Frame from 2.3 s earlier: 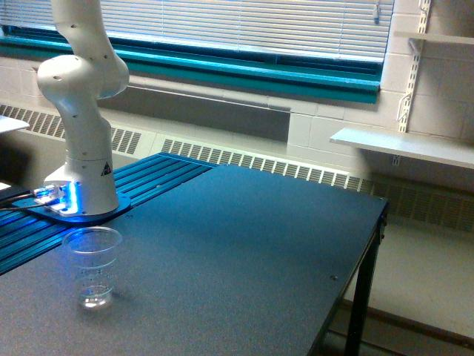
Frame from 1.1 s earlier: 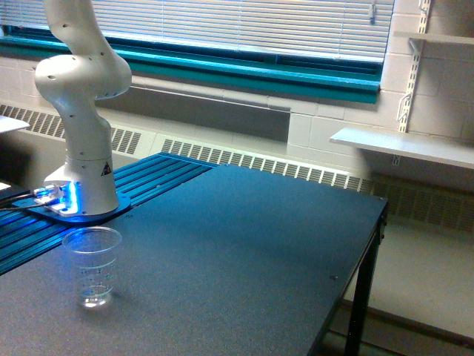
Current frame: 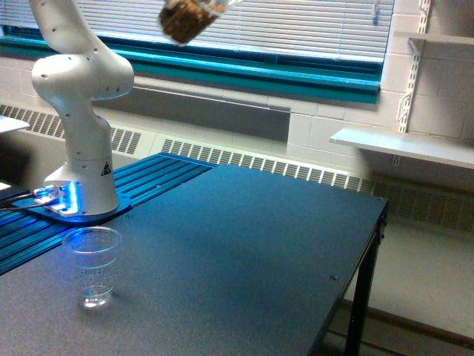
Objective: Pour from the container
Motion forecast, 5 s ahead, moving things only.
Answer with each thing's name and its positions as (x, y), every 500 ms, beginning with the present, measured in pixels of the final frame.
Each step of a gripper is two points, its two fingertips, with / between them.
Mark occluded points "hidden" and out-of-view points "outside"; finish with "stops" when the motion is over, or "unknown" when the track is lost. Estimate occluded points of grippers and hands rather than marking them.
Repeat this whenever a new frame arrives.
clear plastic cup: (200, 10) (150, 48) (125, 66) (113, 83) (100, 100) (90, 117) (88, 135) (87, 150) (87, 162) (88, 173) (91, 181)
brown almonds: (187, 19) (141, 59) (116, 82) (106, 96) (95, 111) (86, 125) (85, 139) (84, 152) (85, 163) (86, 171) (88, 179)
gripper: (195, 10)/(199, 12) (147, 52)/(151, 54) (116, 80)/(121, 81) (104, 100)/(109, 101) (93, 114)/(98, 114) (84, 126)/(89, 126) (83, 141)/(88, 141) (83, 154)/(88, 154) (84, 162)/(88, 163) (84, 171)/(89, 171) (86, 178)/(91, 178)

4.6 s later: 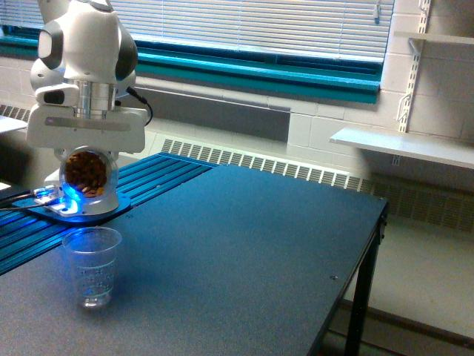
clear plastic cup: (88, 175) (91, 182) (94, 189) (97, 195) (94, 199) (95, 199) (96, 200) (96, 200) stops
brown almonds: (86, 173) (89, 180) (92, 188) (94, 195) (93, 200) (93, 201) (94, 202) (94, 203) (94, 219) (94, 235) (94, 250)
gripper: (85, 173)/(89, 173) (86, 179)/(90, 179) (86, 184)/(91, 184) (92, 188)/(97, 188) (90, 192)/(95, 192) (89, 194)/(93, 194) (91, 194)/(96, 194) stops

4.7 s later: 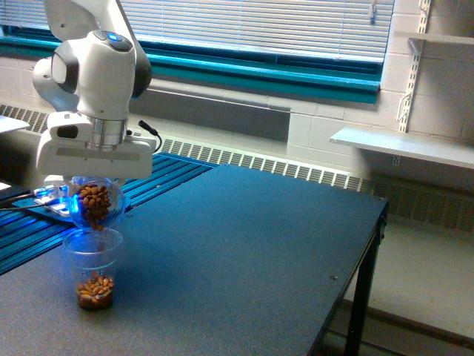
brown almonds: (94, 241) (94, 256) (95, 271) (95, 276) (95, 280) (94, 281) stops

